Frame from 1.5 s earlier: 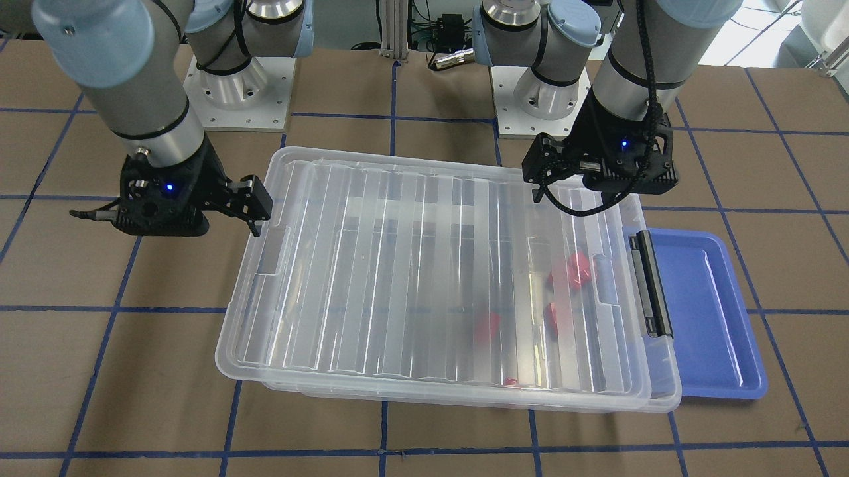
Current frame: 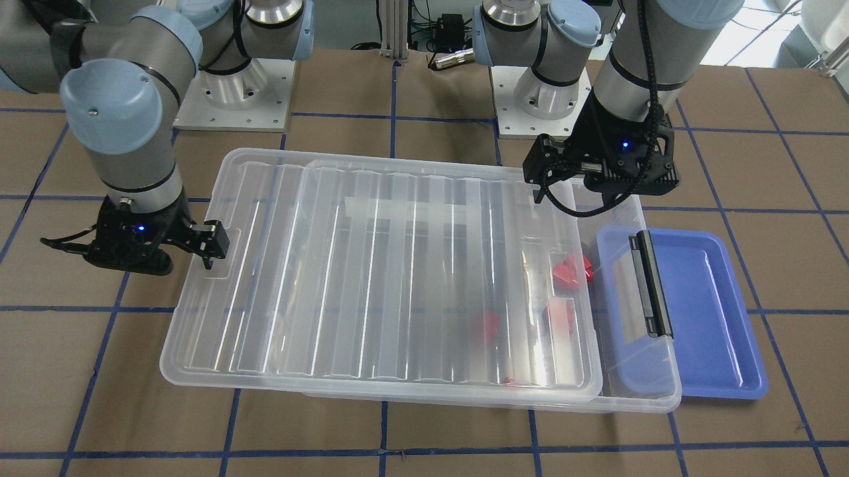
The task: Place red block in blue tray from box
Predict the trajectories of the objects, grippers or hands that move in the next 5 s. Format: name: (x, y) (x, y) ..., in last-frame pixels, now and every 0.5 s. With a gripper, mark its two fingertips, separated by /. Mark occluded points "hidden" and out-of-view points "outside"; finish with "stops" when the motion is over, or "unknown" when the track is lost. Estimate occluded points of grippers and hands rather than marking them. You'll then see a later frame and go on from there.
clear plastic box lid: (385, 274) (329, 271) (320, 270) stops
robot's left gripper: (603, 202)/(540, 198) (613, 196)/(549, 193) (602, 231)/(541, 229) (607, 278)/(551, 280) (593, 286)/(541, 291) (585, 295)/(536, 302) (581, 296)/(533, 302) (581, 297)/(534, 301) (577, 298)/(532, 301) (573, 308)/(529, 310) (564, 309)/(541, 310)
robot's right gripper: (186, 262)/(124, 251) (138, 253)/(78, 236) (136, 248)/(74, 233) (205, 201)/(138, 198) (231, 188)/(164, 188) stops

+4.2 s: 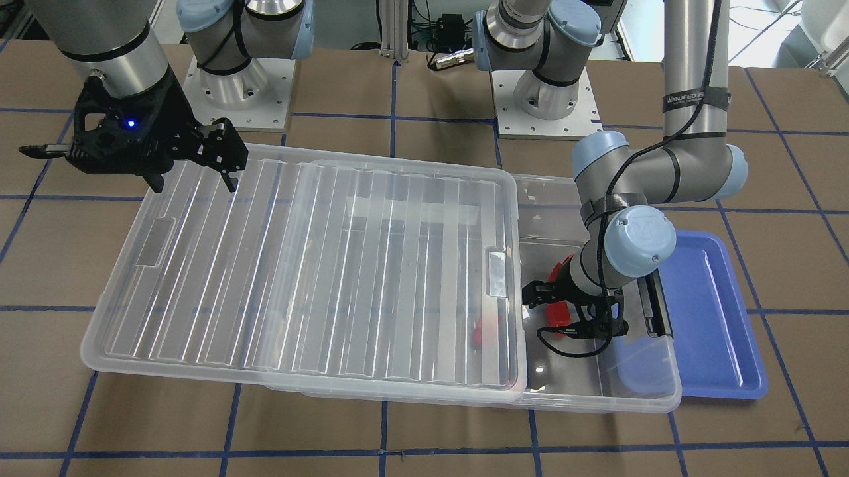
clear plastic box lid: (313, 270) (313, 270) (313, 270) (313, 270) (313, 270) (313, 270) (313, 270) (313, 270) (313, 270) (346, 272) (388, 274)
red block: (557, 318) (562, 318) (567, 318) (618, 301) (675, 286) (697, 303) (704, 312) (695, 312) (687, 313) stops
robot's left gripper: (575, 304)/(530, 307) (570, 308)/(531, 310) (567, 309)/(550, 310) (596, 290)/(576, 291) (696, 267)/(675, 269) (727, 286)/(709, 285) (701, 305)/(685, 304) (714, 299)/(685, 299) (741, 264)/(685, 263) (666, 233)/(600, 231) (609, 197)/(546, 194)
robot's right gripper: (231, 185)/(163, 186) (231, 186)/(163, 186) (231, 185)/(163, 186) (231, 185)/(163, 186) (224, 187)/(156, 187) (175, 194)/(105, 195) (87, 200)/(15, 201) (87, 216)/(23, 216) (120, 232)/(62, 229) (139, 235)/(82, 232) (179, 239)/(122, 238)

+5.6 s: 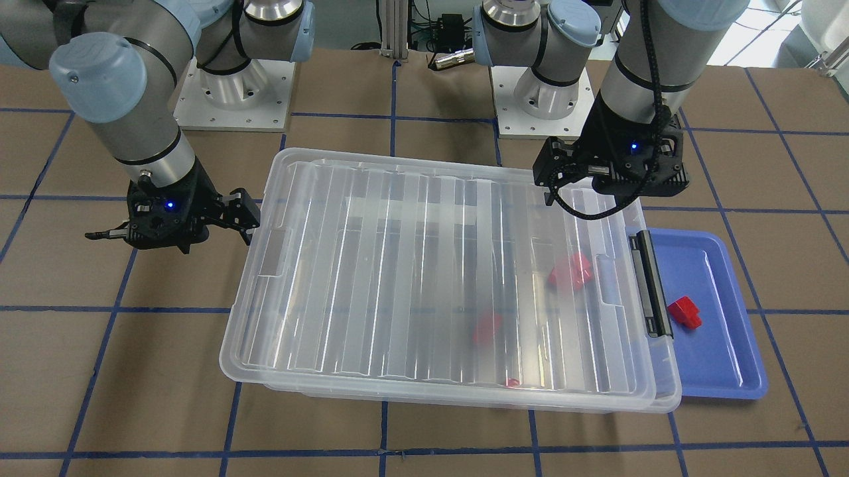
robot's left gripper: (613, 202)/(549, 199) (616, 207)/(551, 205) (623, 206)/(560, 205) (626, 199)/(565, 199) (634, 195)/(571, 198) (622, 190)/(558, 192) (613, 193)/(549, 193) stops
robot's right gripper: (245, 240)/(188, 247) (235, 233)/(173, 240) (229, 192)/(161, 193) (231, 188)/(163, 188) stops

